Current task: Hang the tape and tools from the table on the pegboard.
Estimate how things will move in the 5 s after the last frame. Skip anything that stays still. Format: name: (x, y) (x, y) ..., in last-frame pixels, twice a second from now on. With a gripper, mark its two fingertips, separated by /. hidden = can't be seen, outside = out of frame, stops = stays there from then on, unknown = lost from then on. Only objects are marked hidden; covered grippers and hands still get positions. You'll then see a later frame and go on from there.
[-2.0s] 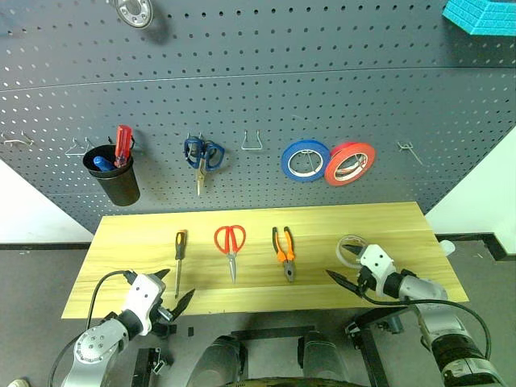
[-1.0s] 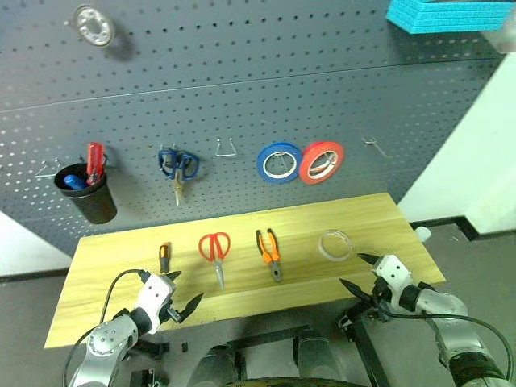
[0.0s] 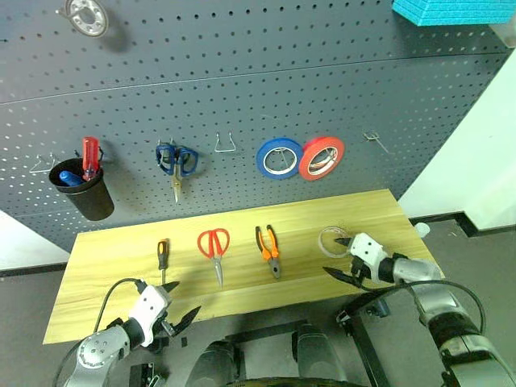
white tape roll: (334, 242) (340, 244) (344, 239) (365, 209) (386, 179) (393, 152) (382, 151) (373, 150) (373, 143) stops
orange and black pliers: (269, 251) (274, 251) (273, 250) (273, 250) (272, 249) (272, 249) (272, 250) (268, 248) (265, 243) (260, 239) (253, 235)
left gripper: (180, 281)/(202, 306) (211, 284)/(226, 316) (225, 279)/(236, 314) (233, 260)/(245, 294) (242, 240)/(254, 274) (245, 231)/(260, 265) (228, 240)/(243, 271) (202, 256)/(214, 284) (191, 256)/(205, 283) (182, 250)/(197, 276) (178, 246)/(195, 271)
right gripper: (333, 239)/(322, 267) (332, 247)/(322, 265) (336, 247)/(331, 257) (355, 219)/(351, 227) (374, 190)/(371, 197) (380, 164)/(377, 171) (362, 186)/(353, 209) (300, 234)/(285, 254) (255, 235)/(249, 252) (252, 235)/(248, 249) (249, 235)/(245, 244)

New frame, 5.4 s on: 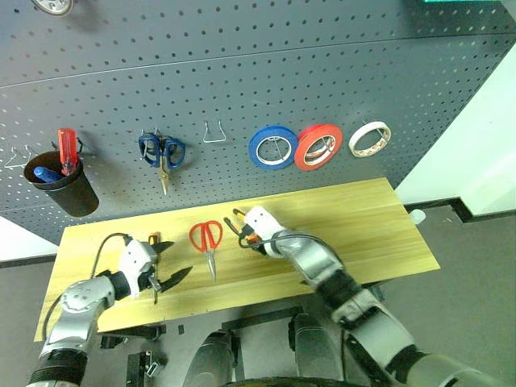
white tape roll: (370, 139) (369, 139) (368, 139) (379, 134) (381, 130) (379, 129) (384, 132) (388, 136) (388, 139) stops
orange and black pliers: (248, 231) (192, 117) (186, 85) (185, 76) (196, 92) (206, 103) (218, 105) (224, 107) (228, 108) (225, 109) (231, 110)
red scissors: (207, 246) (207, 245) (206, 245) (208, 240) (208, 238) (207, 238) (210, 237) (213, 236) (215, 236) (215, 233) (160, 199)
orange and black screwdriver: (155, 264) (154, 263) (153, 263) (154, 256) (154, 253) (152, 253) (156, 252) (160, 251) stops
left gripper: (175, 242)/(193, 267) (150, 209)/(177, 230) (150, 207)/(181, 226) (154, 218)/(185, 240) (159, 219)/(189, 241) (157, 223)/(190, 243) (166, 231)/(200, 246) (188, 239)/(217, 245) (204, 244)/(224, 244) (208, 244)/(217, 244) (155, 209)/(164, 211)
right gripper: (247, 234)/(244, 240) (208, 117)/(194, 138) (201, 89)/(183, 110) (200, 84)/(180, 102) (206, 85)/(182, 108) (220, 91)/(194, 129) (245, 131)/(225, 178) (273, 181)/(265, 223) (290, 208)/(288, 248) (287, 201)/(283, 242) (280, 169)/(272, 218)

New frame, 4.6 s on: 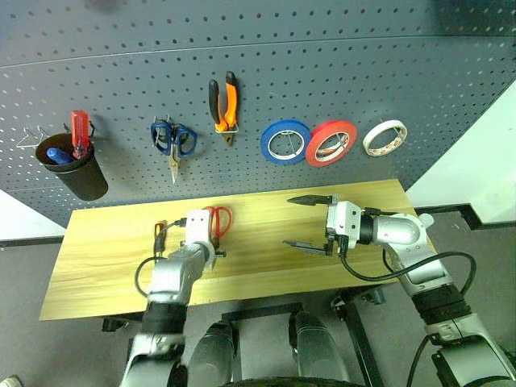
white tape roll: (385, 138) (388, 142) (382, 143) (382, 144) (380, 145) (377, 144) (371, 143) (378, 145) stops
red scissors: (215, 232) (147, 190) (151, 159) (160, 161) (173, 160) (160, 157) (155, 162) (169, 158) stops
orange and black screwdriver: (160, 252) (164, 250) (161, 253) (162, 253) (161, 254) (159, 256) (151, 262) (114, 202) (2, 85) (34, 123) (70, 163)
left gripper: (209, 244)/(215, 244) (142, 201)/(151, 202) (148, 168)/(159, 172) (143, 216)/(162, 218) (140, 252)/(167, 252) (152, 246)/(163, 246) (145, 251)/(153, 251) (110, 197)/(120, 196) (0, 63)/(0, 63) (19, 92)/(40, 93) (43, 123)/(85, 127)
right gripper: (286, 200)/(282, 241) (278, 161)/(269, 212) (275, 157)/(265, 207) (275, 173)/(267, 222) (274, 188)/(268, 235) (282, 222)/(283, 267) (281, 222)/(283, 268) (269, 163)/(264, 217) (266, 153)/(260, 206) (270, 157)/(262, 209) (272, 158)/(264, 209)

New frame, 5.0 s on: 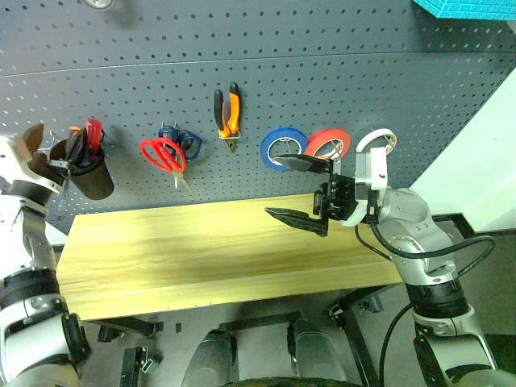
white tape roll: (376, 146) (375, 145) (375, 145) (373, 144) (373, 145) (373, 145) (376, 146) (379, 148) (372, 145) (365, 143) (370, 144)
orange and black screwdriver: (70, 163) (70, 164) (72, 164) (70, 164) (68, 164) (67, 163) (69, 161) (68, 148) (49, 106) (27, 52) (31, 77)
left gripper: (43, 123)/(85, 127) (44, 123)/(85, 125) (45, 119)/(86, 120) (7, 102)/(55, 107) (18, 121)/(58, 124) (37, 134)/(68, 136) (56, 144)/(70, 142) (56, 137)/(67, 133) (38, 81)/(49, 78) (13, 15)/(27, 13) (19, 57)/(45, 67)

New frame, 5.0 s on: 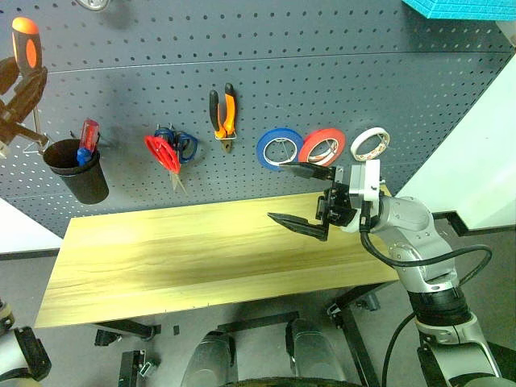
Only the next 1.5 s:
orange and black screwdriver: (31, 77) (46, 112) (66, 142) (73, 151)
left gripper: (19, 57)/(45, 67) (28, 86)/(54, 96) (37, 112)/(69, 128) (41, 135)/(76, 156)
right gripper: (278, 165)/(268, 214) (278, 166)/(268, 214) (282, 170)/(271, 217) (285, 174)/(276, 220)

